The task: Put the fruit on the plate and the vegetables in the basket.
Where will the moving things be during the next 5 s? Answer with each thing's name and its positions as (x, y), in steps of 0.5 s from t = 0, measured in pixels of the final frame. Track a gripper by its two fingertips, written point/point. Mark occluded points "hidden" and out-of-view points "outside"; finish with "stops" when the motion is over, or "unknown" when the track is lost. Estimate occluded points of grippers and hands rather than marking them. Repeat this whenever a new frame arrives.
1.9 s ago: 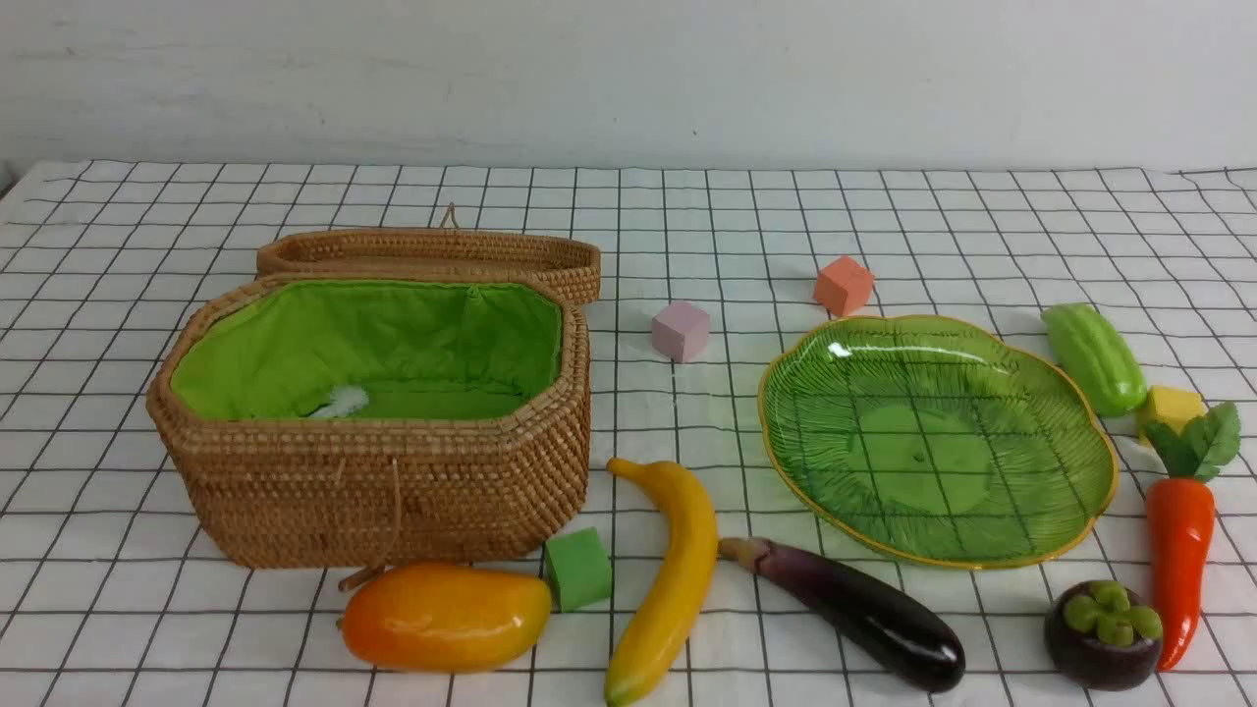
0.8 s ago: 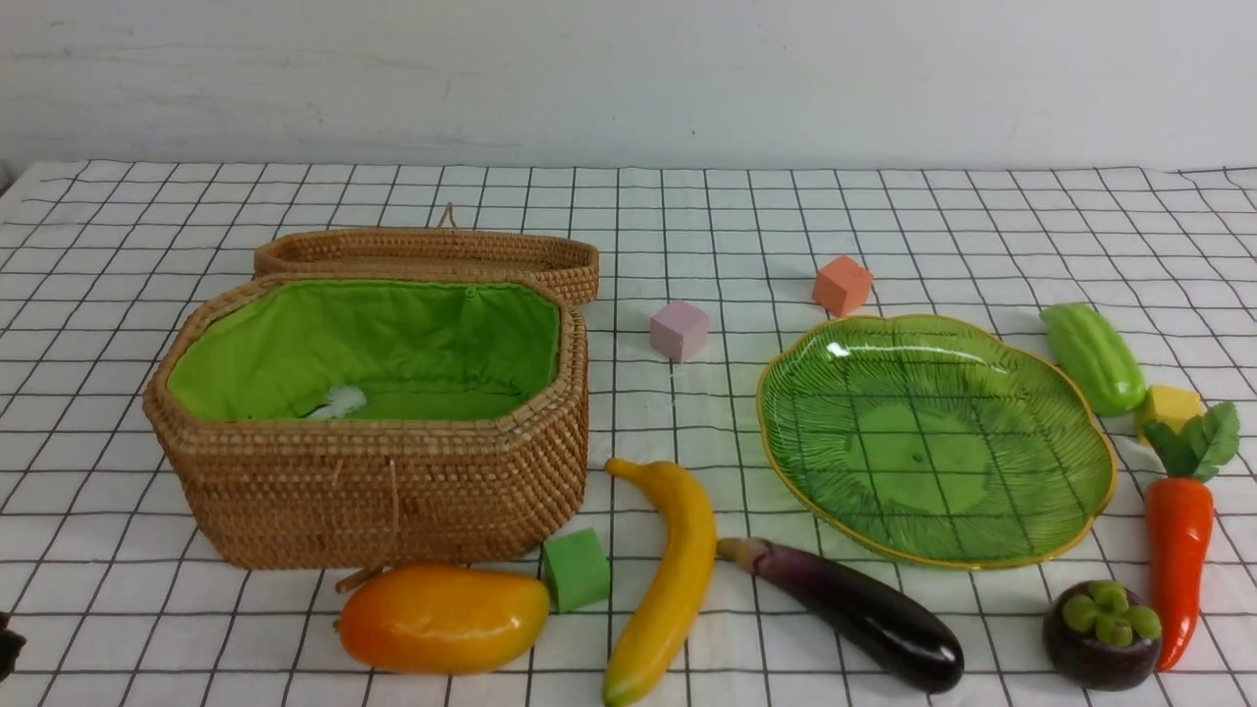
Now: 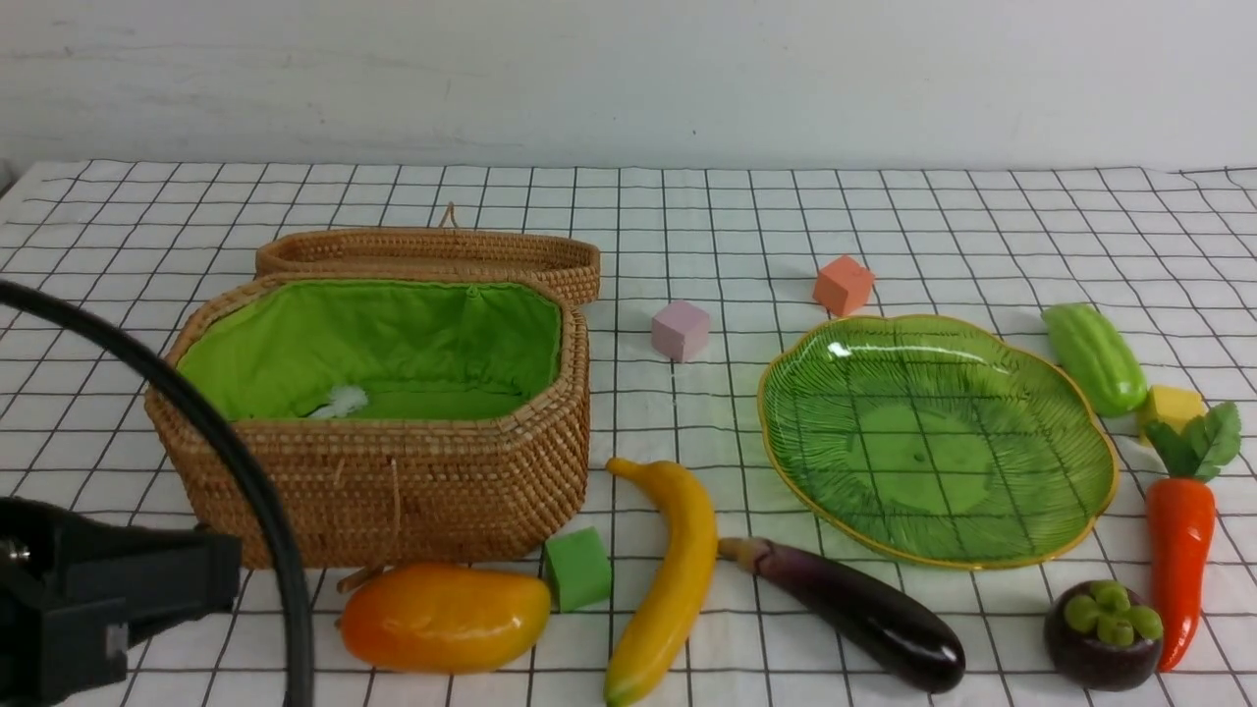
orange mango: (446, 617) (446, 617) (446, 617) (446, 617) (444, 645) (471, 654) (736, 489) (918, 399) (961, 449) (980, 464) (973, 449)
robot's left gripper: (224, 572)/(224, 572) (263, 677)/(263, 677) (404, 690)/(404, 690) (448, 585)/(465, 659) (453, 597)/(463, 698) (443, 643)/outside (708, 444)/(779, 510) (928, 366)/(990, 418) (913, 396)/(986, 453) (801, 272)/(810, 275) (683, 549)/(739, 578)

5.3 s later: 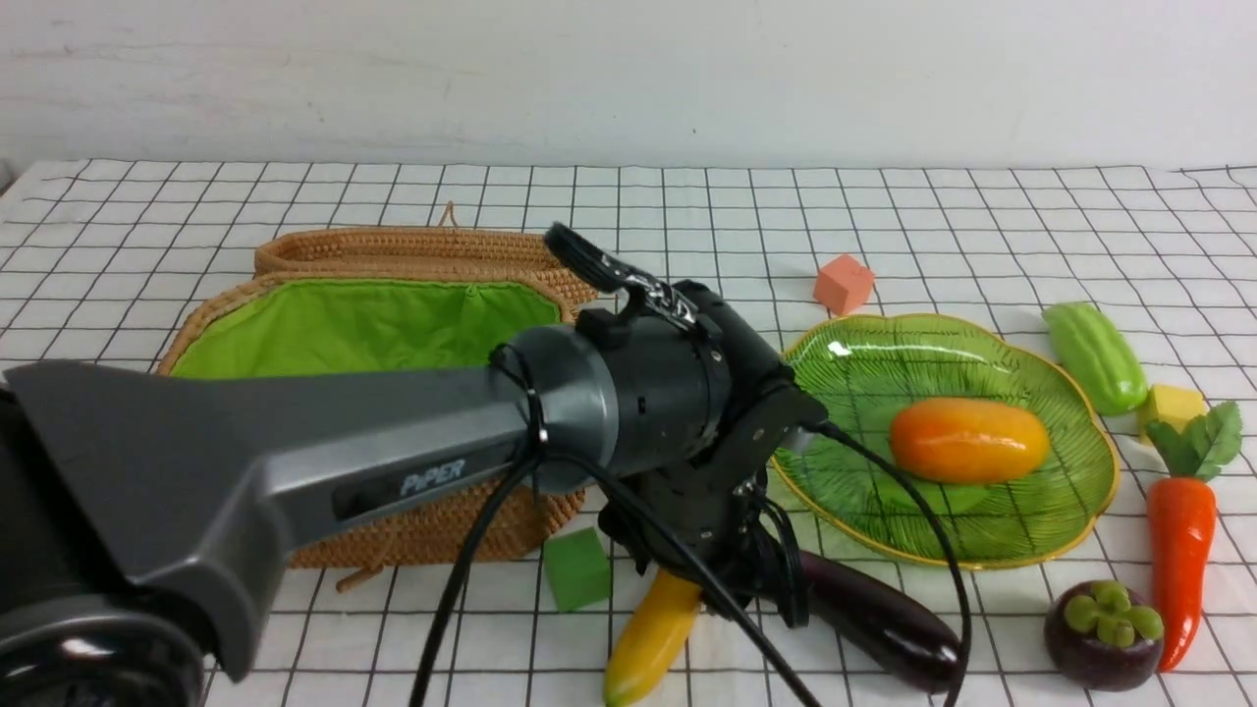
orange mango: (968, 440) (977, 458) (988, 452) (1002, 430) (1014, 448) stops
yellow banana: (670, 577) (691, 518) (777, 460) (907, 403) (894, 414) (900, 418) (912, 434) stops
purple eggplant: (854, 611) (860, 612) (862, 613) (862, 613) (862, 613) (862, 613) (862, 613) (862, 613) (863, 608) (758, 472) (509, 305)
robot's left gripper: (660, 555)/(723, 599) (655, 576)/(696, 606) (879, 365)/(920, 401) (915, 386)/(948, 422) (878, 346)/(948, 403) (733, 70)/(733, 70) (209, 541)/(209, 541) (76, 591)/(76, 591) (88, 605)/(88, 605) (74, 646)/(74, 646) outside
robot's right gripper: outside outside outside outside outside outside (1021, 567)/(1056, 544) (890, 644)/(950, 610) (863, 681)/(924, 637) (841, 674)/(893, 635) (405, 253)/(463, 204)

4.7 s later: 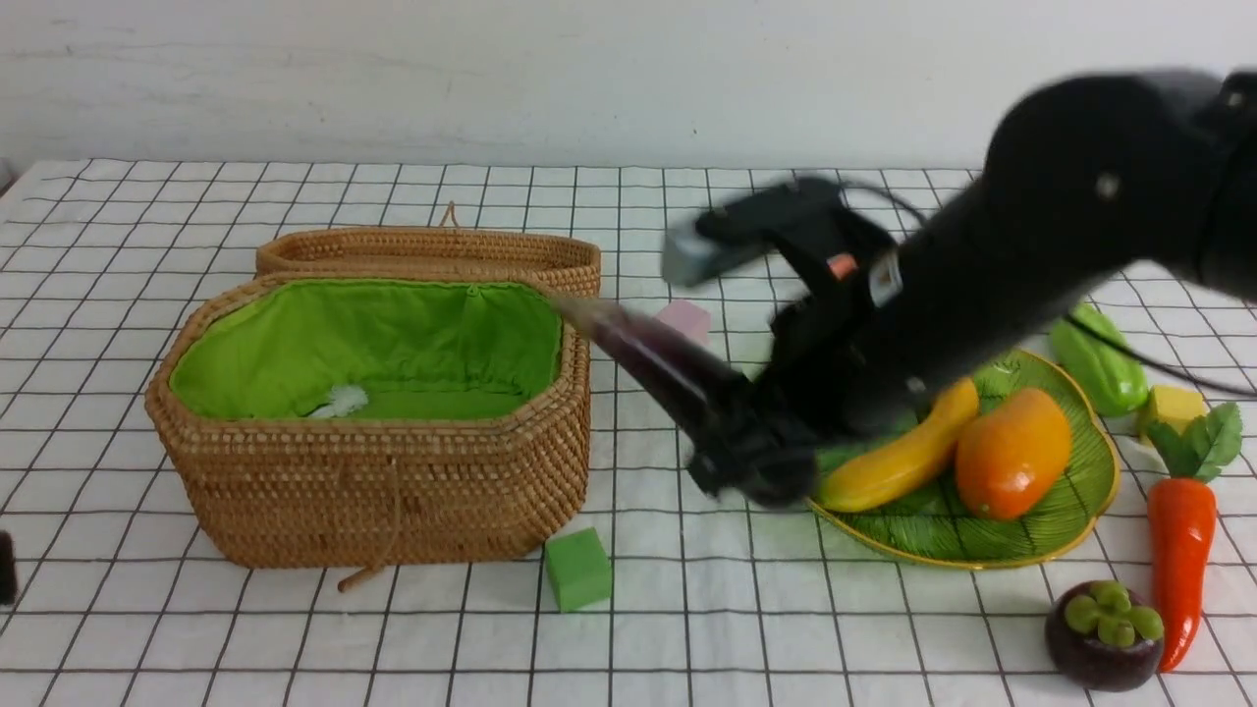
purple eggplant: (687, 383) (390, 254) (399, 391) (416, 429) stops
dark purple mangosteen: (1104, 634) (1104, 634) (1104, 634) (1104, 634) (1104, 634) (1109, 634) (1054, 558) (959, 430) (883, 384) (849, 411) (836, 414)
robot's left gripper: outside outside outside (237, 664)/(237, 664) outside outside outside outside (271, 484)/(271, 484) (284, 550)/(284, 551) (295, 670)/(295, 671)
robot's right gripper: (705, 489)/(760, 448) (374, 296)/(426, 244) (484, 263)/(550, 205) (1053, 504)/(1055, 503) (1097, 606)/(1195, 600) (1039, 628)/(1134, 614) (1037, 631)/(1125, 619) (963, 464)/(1049, 469) (840, 365)/(914, 361) (972, 317)/(1021, 316) (1187, 533)/(1255, 558)

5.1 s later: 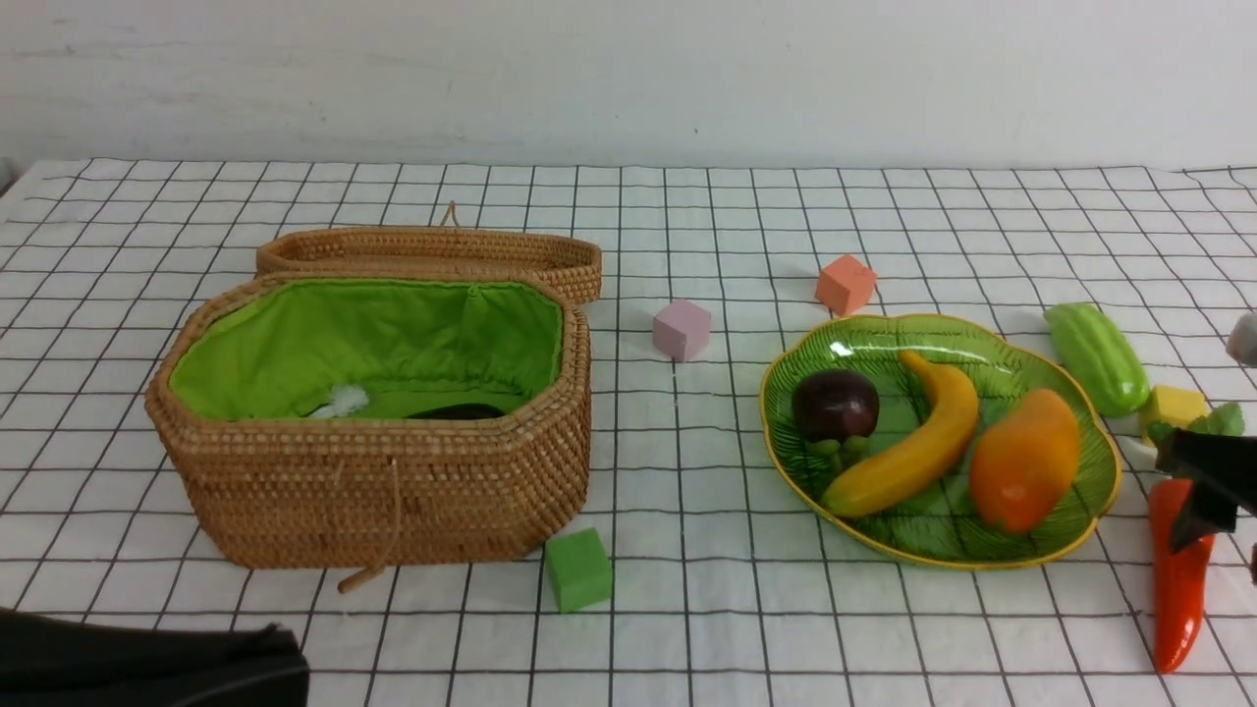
carrot with green leaves: (1182, 536) (1201, 548) (1202, 554) hidden (988, 192) (667, 157) (361, 259) (338, 420) stops
robot's left gripper: (295, 673)/(295, 673) (294, 695)/(294, 696) (294, 698)/(294, 700) (294, 683)/(294, 685) (274, 631)/(275, 632) (11, 412)/(12, 412) outside (137, 352)/(138, 352) (218, 423)/(219, 423) (249, 474)/(249, 475) (258, 503)/(258, 503)
robot's right gripper: (1168, 537)/(1246, 565) (1153, 572)/(1206, 592) (1187, 553)/(1243, 572) outside (1133, 328)/(1184, 345) (569, 190)/(611, 169) (363, 273)/(411, 225) (770, 134)/(823, 100) (1155, 331)/(1200, 336) (1074, 325)/(1141, 343) (1061, 363)/(1123, 377)

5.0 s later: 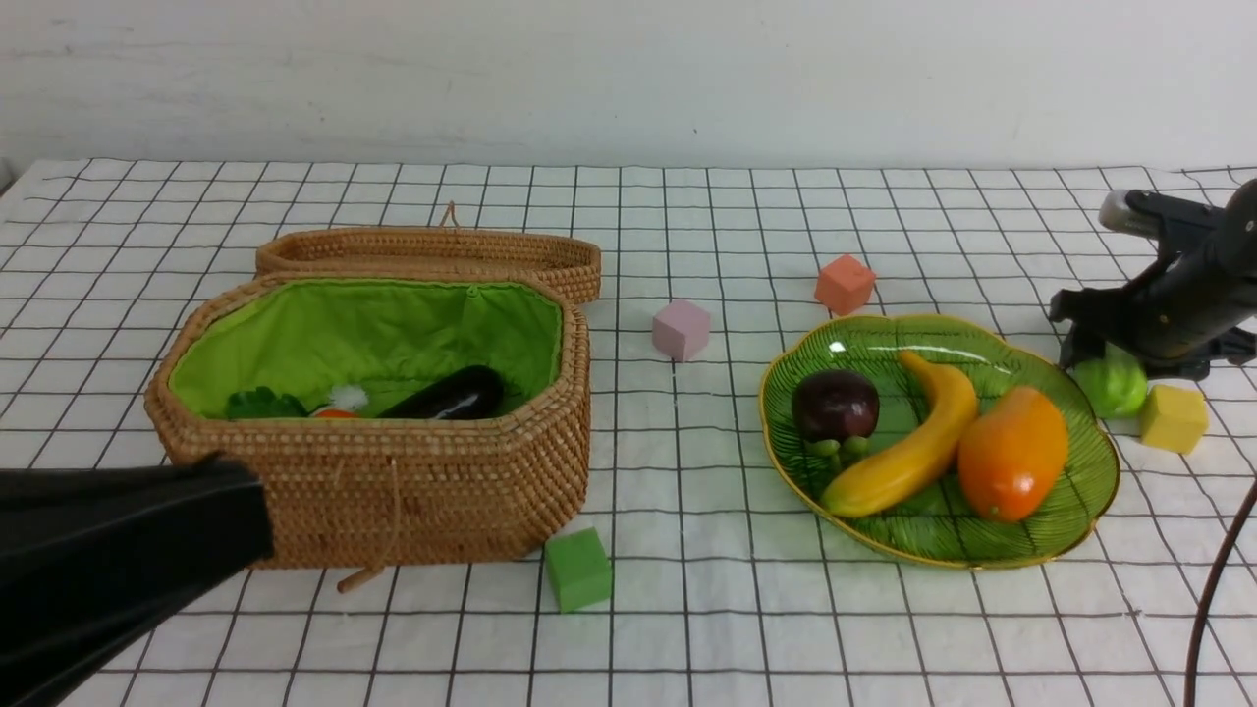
light green gourd: (1100, 361) (1141, 251) (595, 141) (498, 248) (400, 354) (381, 375) stops
robot's left gripper: (258, 503)/(258, 503) (259, 565)/(259, 565) (94, 439)/(94, 439) (16, 425)/(16, 425) outside (91, 658)/(91, 658) outside outside stops
robot's right gripper: (1061, 363)/(1123, 377) (1087, 246)/(1149, 260) (547, 146)/(596, 135) (334, 272)/(415, 221) (623, 208)/(638, 201) (1058, 459)/(1060, 458) outside outside outside outside outside

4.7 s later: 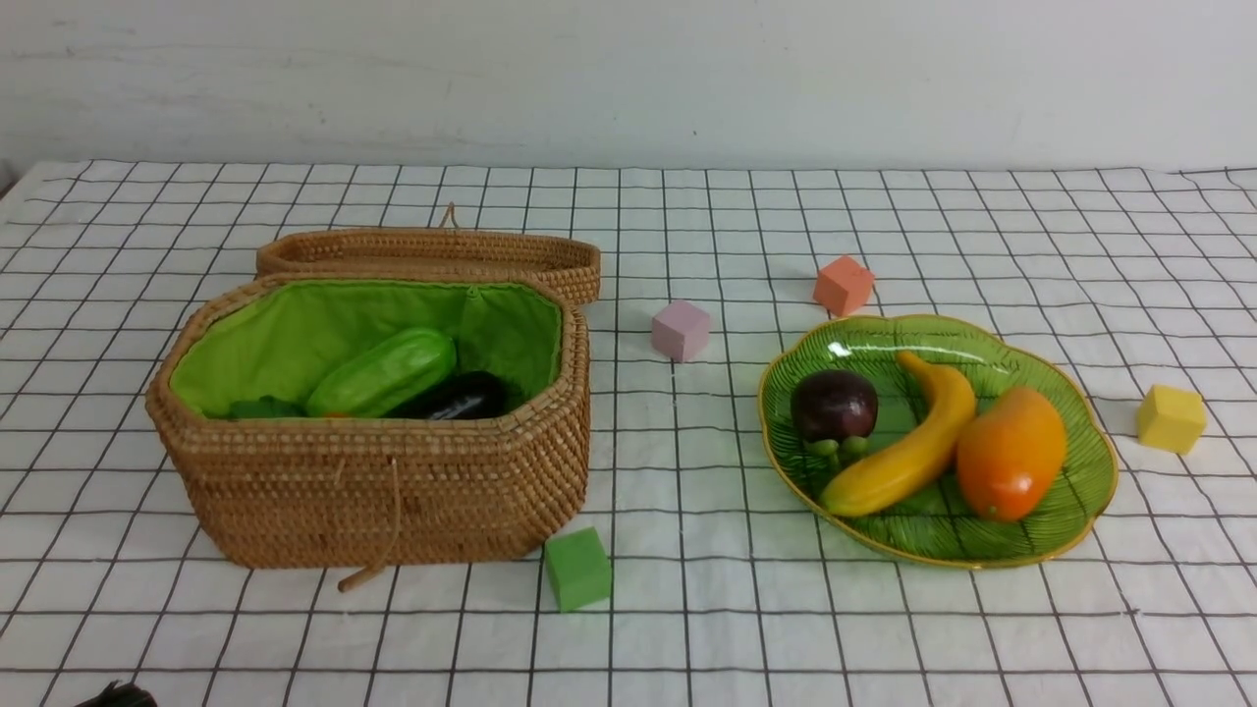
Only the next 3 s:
robot's left gripper: outside outside (29, 644)/(29, 644) outside stops

